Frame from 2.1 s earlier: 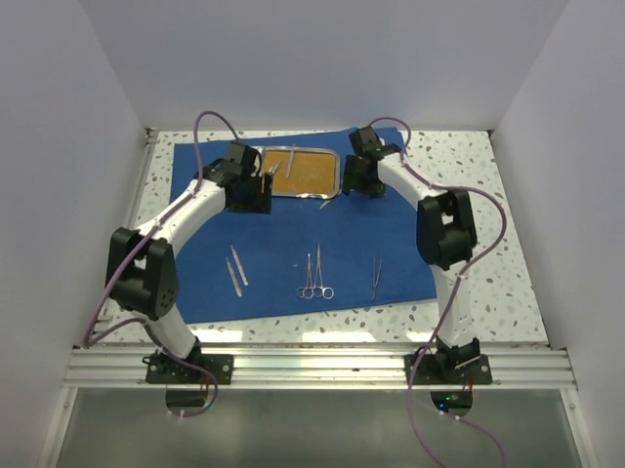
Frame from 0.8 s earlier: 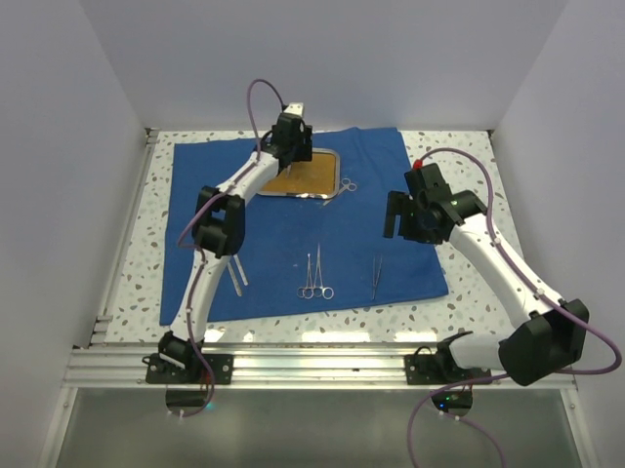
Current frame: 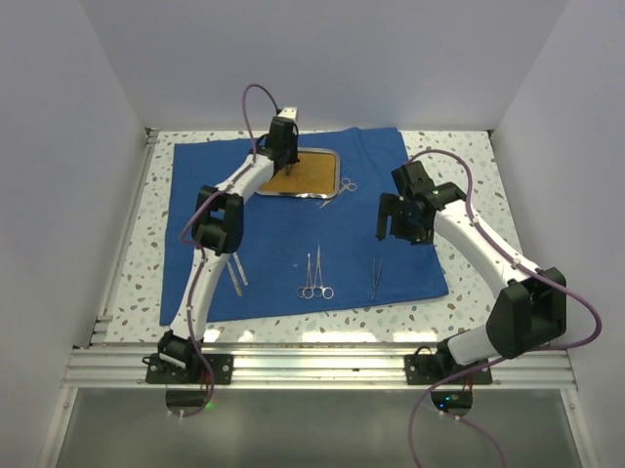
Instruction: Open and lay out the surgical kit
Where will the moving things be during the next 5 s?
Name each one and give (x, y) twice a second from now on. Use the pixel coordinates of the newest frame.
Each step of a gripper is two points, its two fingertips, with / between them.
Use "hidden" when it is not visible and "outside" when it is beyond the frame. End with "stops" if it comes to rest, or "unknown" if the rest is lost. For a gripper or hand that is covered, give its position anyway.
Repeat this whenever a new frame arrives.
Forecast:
flat steel scalpel handle: (291, 161) (288, 161) (260, 192) (238, 277) (243, 295) stops
robot's left gripper: (292, 156)/(294, 156) (289, 155)/(289, 155) (261, 179)/(261, 179) (238, 268)/(238, 268) (229, 248)/(255, 243) (267, 151)/(287, 150) (280, 161)/(296, 161) (268, 160)/(283, 160) (263, 159)/(276, 158) (273, 165)/(273, 165) (278, 165)/(278, 165)
robot's right gripper: (381, 238)/(411, 242) (381, 234)/(411, 237) (382, 231)/(412, 234) (380, 249)/(410, 250) (395, 255)/(427, 257) (405, 264)/(436, 270) (401, 265)/(433, 273) (394, 256)/(425, 264) stops

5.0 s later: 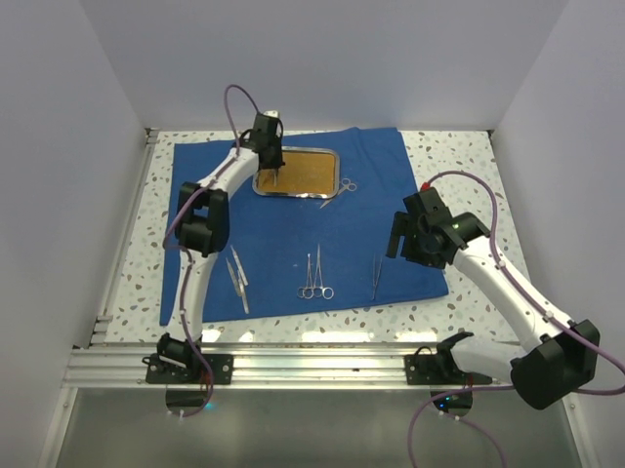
wide shiny steel tweezers: (276, 173) (295, 156) (363, 254) (376, 277) (378, 287) stops
thin steel tweezers: (266, 173) (275, 176) (275, 176) (275, 176) (275, 176) (275, 176) (275, 176) (275, 176) (275, 176) (273, 175) (291, 163)
robot's left gripper: (279, 164)/(279, 164) (298, 143)/(298, 143) (368, 239)/(368, 239) (380, 263)/(380, 263) (382, 245)/(401, 247) (292, 149)/(309, 151) (279, 161)/(291, 164) (271, 170)/(282, 173) (275, 173)/(276, 173) (276, 173)/(276, 173) (295, 155)/(295, 155)
robot's right gripper: (391, 255)/(422, 262) (394, 259)/(425, 265) (411, 248)/(444, 255) (426, 256)/(460, 263) (428, 260)/(463, 267) (419, 255)/(453, 261) (400, 238)/(433, 244) (395, 233)/(427, 239) (393, 233)/(426, 238) stops

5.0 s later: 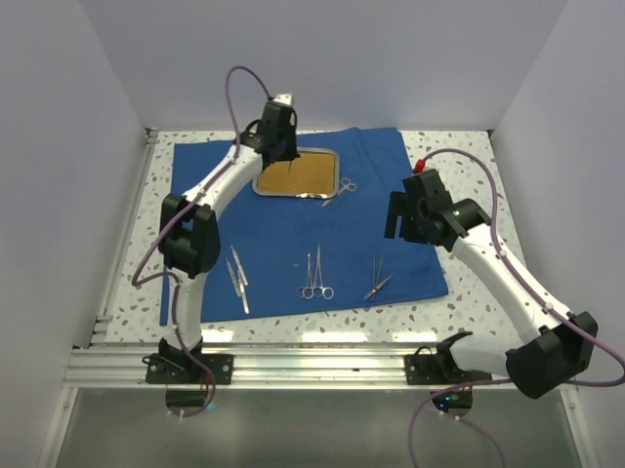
steel tray with orange liner: (297, 172) (297, 172) (297, 172) (297, 172) (297, 172) (297, 172) (297, 172) (297, 172) (279, 170) (228, 165) (225, 168)
thin steel tweezers: (291, 163) (361, 249) (371, 269) (366, 277) stops
robot's left gripper: (295, 155)/(295, 155) (366, 240)/(366, 240) (373, 266)/(374, 266) (335, 215)/(350, 216) (256, 161)/(267, 159) (254, 174)/(263, 173) (250, 174)/(256, 173) (258, 178)/(258, 178) (250, 177)/(250, 177) (182, 177)/(190, 174) (210, 158)/(229, 156)
robot's right gripper: (390, 232)/(422, 236) (406, 238)/(439, 242) (409, 247)/(442, 252) (407, 240)/(440, 245) (401, 223)/(434, 227) (396, 219)/(429, 223) (392, 219)/(425, 223) (392, 220)/(424, 224) (391, 220)/(423, 224) (364, 194)/(394, 198) (345, 193)/(371, 200)

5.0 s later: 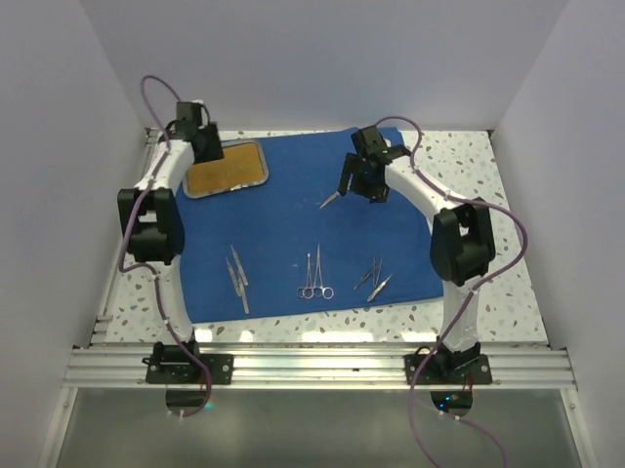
steel surgical scissors: (339, 192) (339, 192) (339, 192) (340, 193) (338, 192) (342, 192) (350, 193) (354, 216) (355, 236) (348, 245) (346, 253)
robot's left gripper: (202, 161)/(220, 158) (318, 171)/(331, 176) (327, 187)/(339, 194) (333, 198)/(343, 204) (331, 198)/(334, 200) (334, 201)/(334, 201) (345, 196)/(345, 196) (341, 243)/(341, 243) (344, 243)/(344, 243) (341, 247)/(341, 247) (344, 254)/(344, 254)
robot's right gripper: (345, 194)/(370, 200) (387, 211)/(416, 222) (413, 235)/(445, 246) (410, 239)/(442, 250) (409, 239)/(441, 250) (409, 239)/(440, 250) (405, 207)/(440, 209) (367, 230)/(397, 206) (360, 262)/(383, 233) (352, 267)/(373, 236) (354, 261)/(376, 229)

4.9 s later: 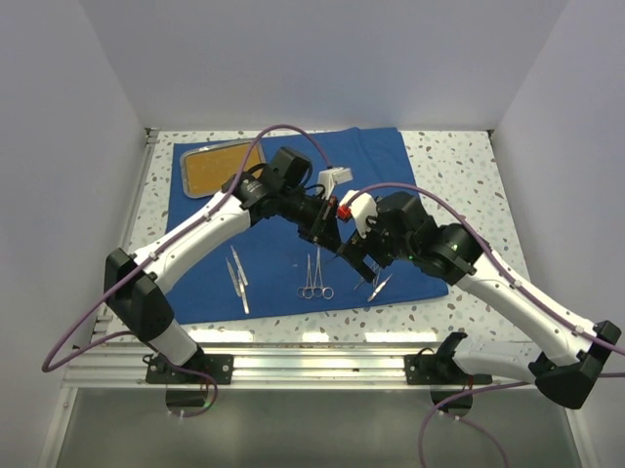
steel surgical scissors: (344, 253) (351, 256) (351, 258) hidden hidden (307, 235) (314, 255) (309, 277) stops
robot's left gripper: (344, 253)/(344, 253) (346, 259)/(346, 259) (353, 259)/(353, 259) (359, 255)/(360, 255) (290, 156)/(308, 157) (232, 157)/(255, 155) (226, 164)/(249, 163) (227, 165)/(249, 164) (226, 164)/(248, 164) (234, 229)/(252, 231) (232, 226)/(251, 226)
robot's right gripper: (352, 263)/(374, 231) (357, 261)/(379, 230) (364, 262)/(373, 249) (367, 257)/(368, 257) (354, 255)/(355, 255) (304, 258)/(304, 258) (306, 269)/(307, 269) (293, 278)/(313, 287) (297, 244)/(322, 248) (386, 224)/(424, 226) (392, 236)/(432, 234)

